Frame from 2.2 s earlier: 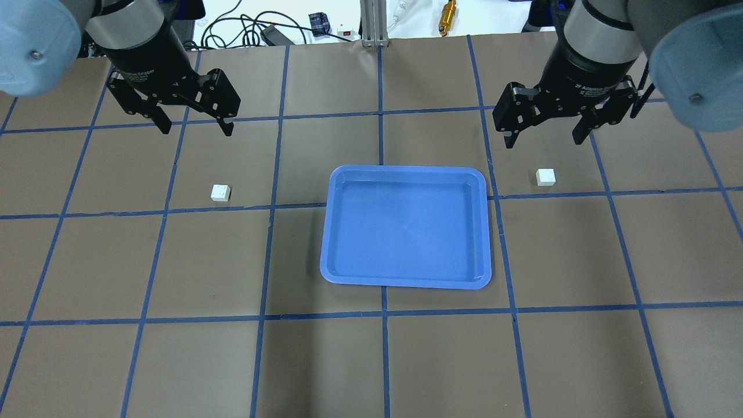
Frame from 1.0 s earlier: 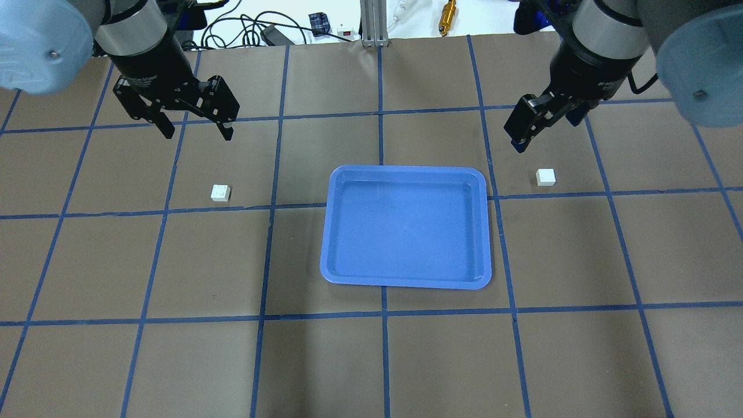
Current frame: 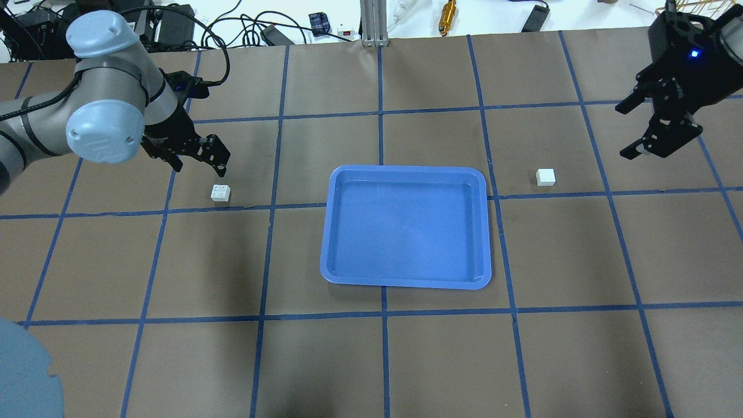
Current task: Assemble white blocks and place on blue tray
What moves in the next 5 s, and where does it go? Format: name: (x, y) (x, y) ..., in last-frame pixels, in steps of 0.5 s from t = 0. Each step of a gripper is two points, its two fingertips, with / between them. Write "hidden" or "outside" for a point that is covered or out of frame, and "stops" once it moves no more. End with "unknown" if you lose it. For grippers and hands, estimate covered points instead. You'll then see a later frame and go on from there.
white block: (221, 193) (221, 193) (221, 193) (219, 193) (229, 176) (240, 159) (282, 159) (347, 181) (379, 201) (395, 215) (398, 223)
white block: (546, 176) (546, 176) (546, 176) (546, 176) (546, 176) (546, 176) (547, 174) (545, 169) (523, 188) (488, 215) (464, 219)
robot's left gripper: (182, 169)/(222, 174) (193, 180)/(230, 185) (202, 190)/(237, 194) (208, 195)/(231, 198) (205, 186)/(219, 187) (212, 160)/(228, 160) (277, 161)/(294, 161) (340, 187)/(357, 187) (374, 206)/(390, 206) (389, 220)/(405, 221) (389, 229)/(405, 230)
robot's right gripper: (623, 156)/(619, 114) (636, 171)/(625, 133) (598, 178)/(590, 146) (557, 189)/(550, 157) (550, 190)/(544, 157) (547, 192)/(542, 162) (543, 184)/(541, 170) (543, 175)/(541, 161) (525, 193)/(523, 178) (483, 226)/(481, 209) (457, 228)/(456, 212)

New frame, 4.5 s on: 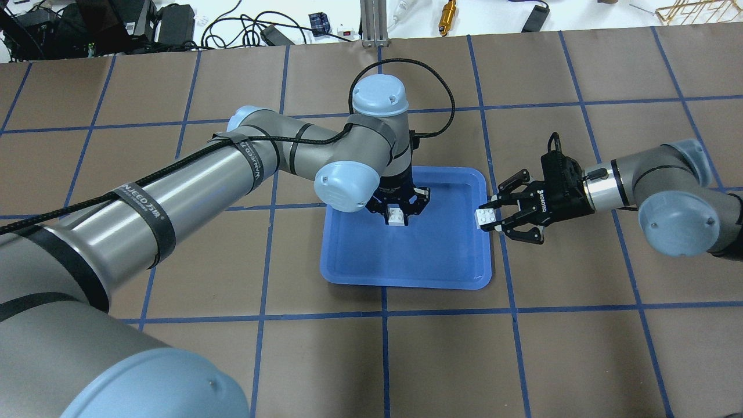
white block: (485, 217) (462, 219) (454, 219) (449, 221) (440, 220) (431, 223) (425, 225) stops
robot's left gripper: (389, 221)/(405, 222) (389, 229)/(405, 230) (380, 226)/(415, 227) (369, 211)/(411, 212) (312, 167)/(358, 168) (239, 137)/(289, 138) (174, 131)/(228, 132) (156, 135)/(211, 134) stops
robot's right gripper: (481, 227)/(479, 210) (456, 228)/(455, 212) (449, 228)/(449, 212) (445, 229)/(444, 214) (436, 228)/(436, 212) (427, 230)/(426, 215) (421, 233)/(420, 218) stops

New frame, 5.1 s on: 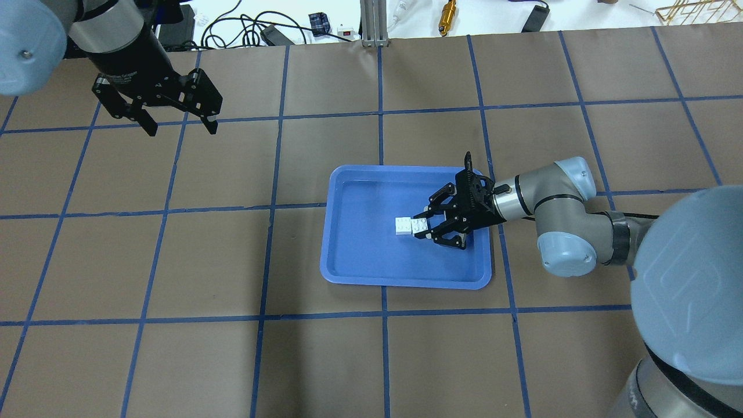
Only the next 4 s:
robot's right gripper: (416, 235)/(415, 220) (415, 237)/(414, 219) (420, 237)/(421, 200) (422, 206)/(437, 174) (446, 184)/(472, 154) (484, 142)/(529, 123) (503, 115)/(568, 110) (485, 104)/(551, 101) (491, 114)/(554, 108)

